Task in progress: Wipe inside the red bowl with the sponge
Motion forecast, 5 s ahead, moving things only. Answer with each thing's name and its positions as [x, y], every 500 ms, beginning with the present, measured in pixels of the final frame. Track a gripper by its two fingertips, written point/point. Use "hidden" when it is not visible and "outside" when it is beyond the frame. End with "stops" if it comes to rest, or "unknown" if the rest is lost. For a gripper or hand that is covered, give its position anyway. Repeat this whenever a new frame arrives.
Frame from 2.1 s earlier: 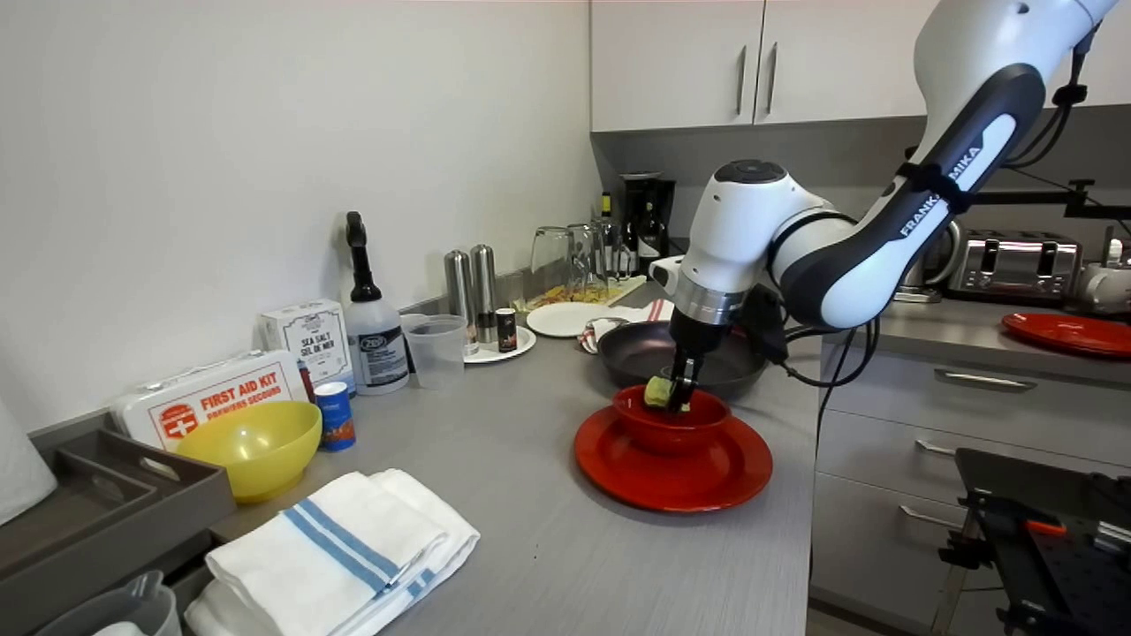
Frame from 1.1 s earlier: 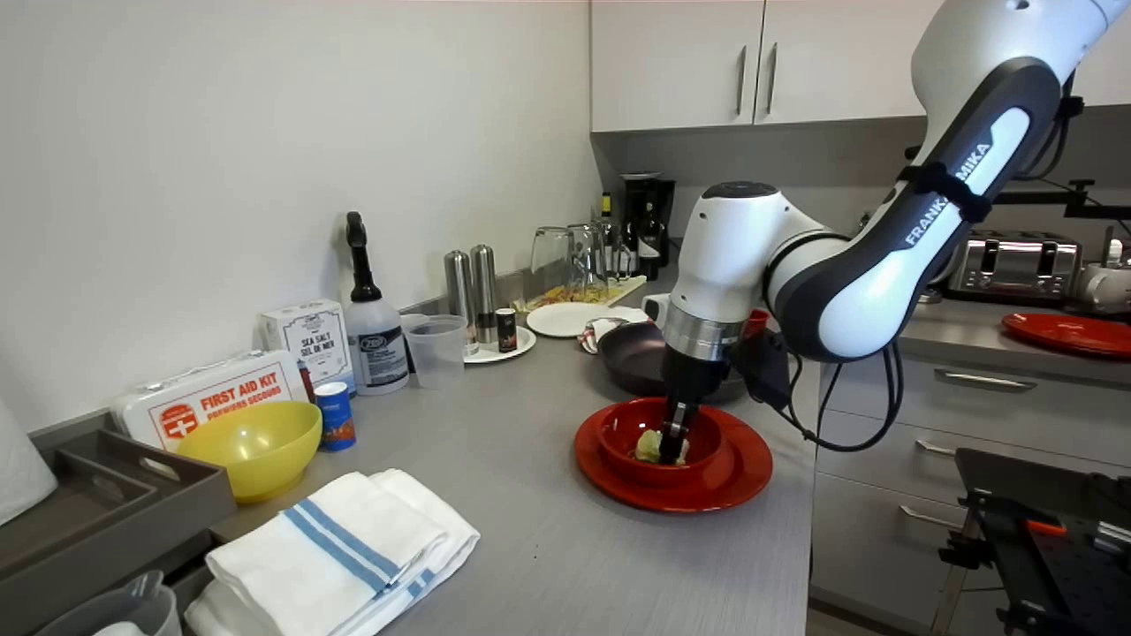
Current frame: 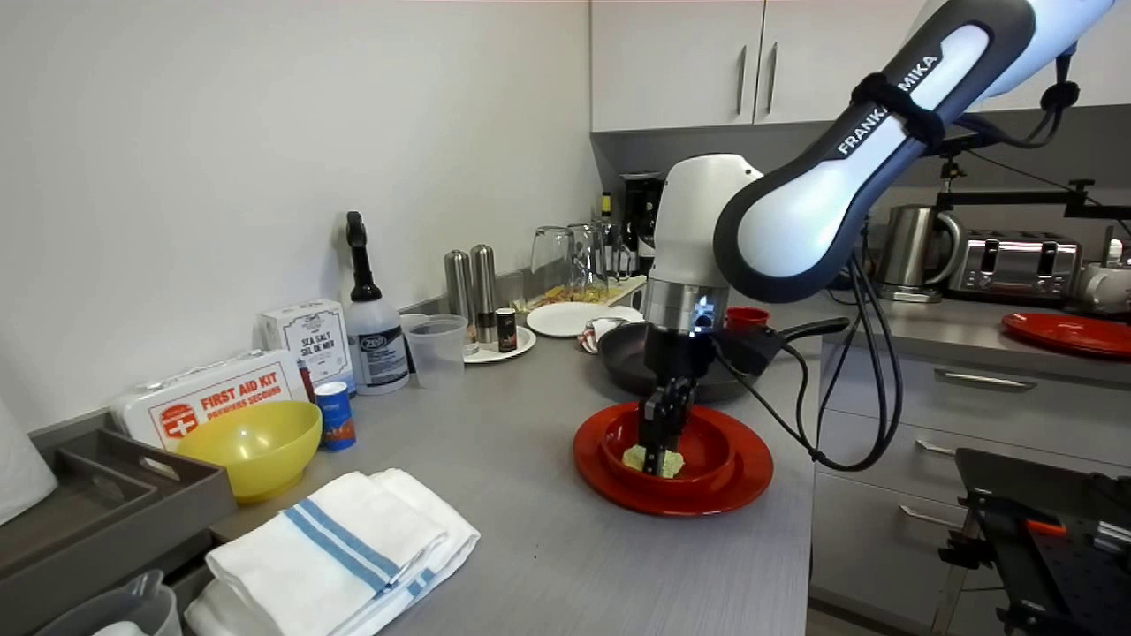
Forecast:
yellow-green sponge: [652, 461] [646, 447] [646, 443] [650, 448] [655, 457] [661, 453] [660, 439] [653, 431] [645, 423] [654, 431] [670, 440]
red bowl: [668, 450] [668, 450] [668, 450] [668, 450] [668, 450] [668, 443] [666, 431] [663, 426] [661, 424] [665, 426] [679, 430]
gripper: [665, 463]/[651, 478] [658, 448]/[643, 458] [661, 445]/[645, 454] [663, 449]/[647, 458] [668, 462]/[652, 472] [673, 455]/[660, 468] [668, 438]/[661, 455] [660, 432]/[659, 453] [647, 420]/[645, 441] [660, 434]/[658, 455] [674, 442]/[671, 461]

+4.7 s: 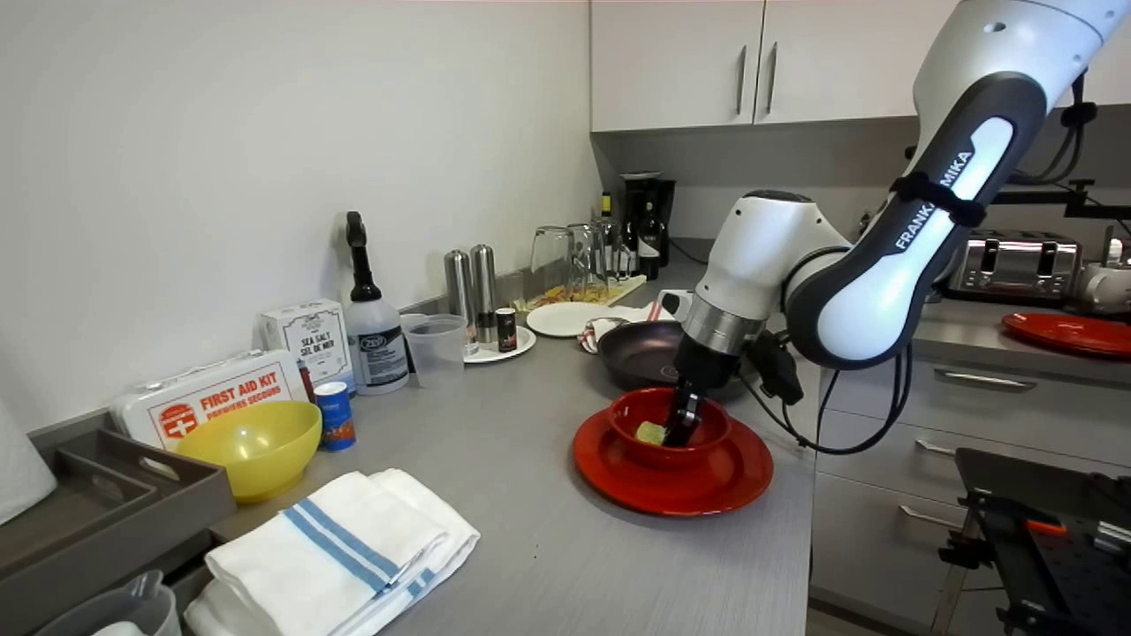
yellow-green sponge: [661, 436] [674, 441] [688, 439] [702, 437] [686, 436] [662, 435] [639, 431] [623, 424] [619, 412] [652, 387] [680, 326]
red bowl: [668, 428] [684, 431] [700, 431] [716, 431] [702, 431] [680, 431] [660, 431] [647, 430] stops
red plate: [673, 459] [673, 459] [684, 459] [696, 458] [699, 458] [701, 458] [690, 458] [677, 456] stops
gripper: [665, 439]/[663, 459] [679, 443]/[677, 462] [701, 436]/[702, 457] [709, 435]/[712, 456] [714, 432]/[719, 454] [672, 432]/[672, 452] [646, 429]/[642, 447] [632, 424]/[624, 441] [626, 411]/[617, 427] [664, 392]/[656, 407] [685, 327]/[679, 338]

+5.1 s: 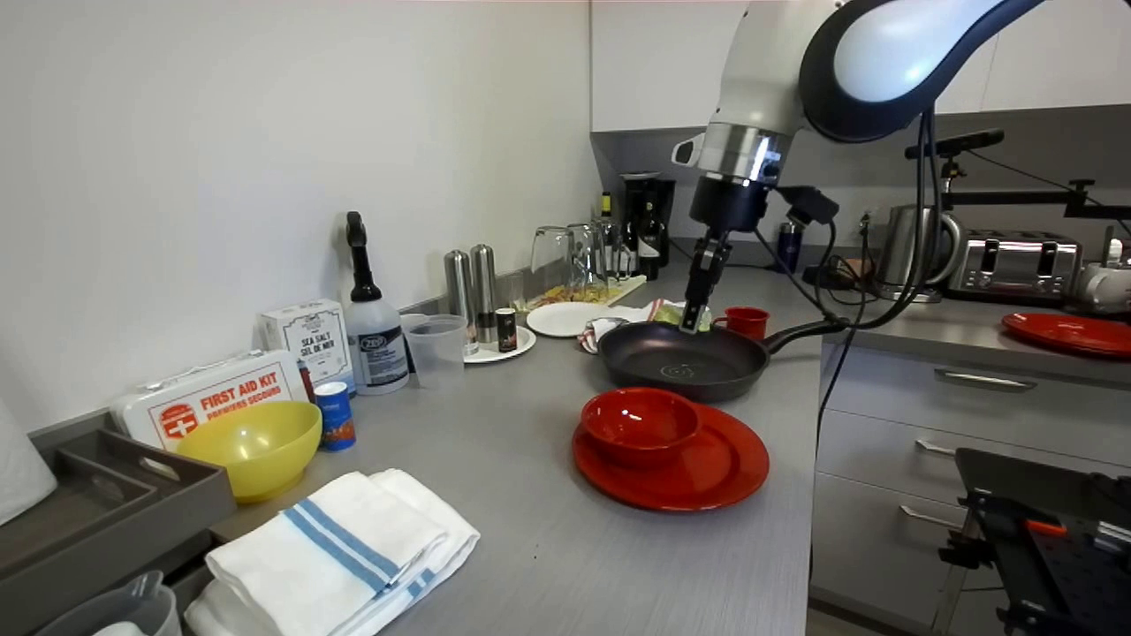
yellow-green sponge: [684, 316] [760, 308] [793, 335] [823, 365] [801, 375] [774, 388] [760, 398] [765, 409] [768, 414] stops
gripper: [691, 321]/[687, 331] [768, 310]/[766, 317] [818, 333]/[815, 339] [831, 365]/[831, 374] [806, 376]/[805, 387] [783, 390]/[779, 402] [766, 399]/[759, 410] [775, 410]/[766, 422] [778, 416]/[769, 427] [783, 408]/[768, 428] [792, 375]/[778, 394]

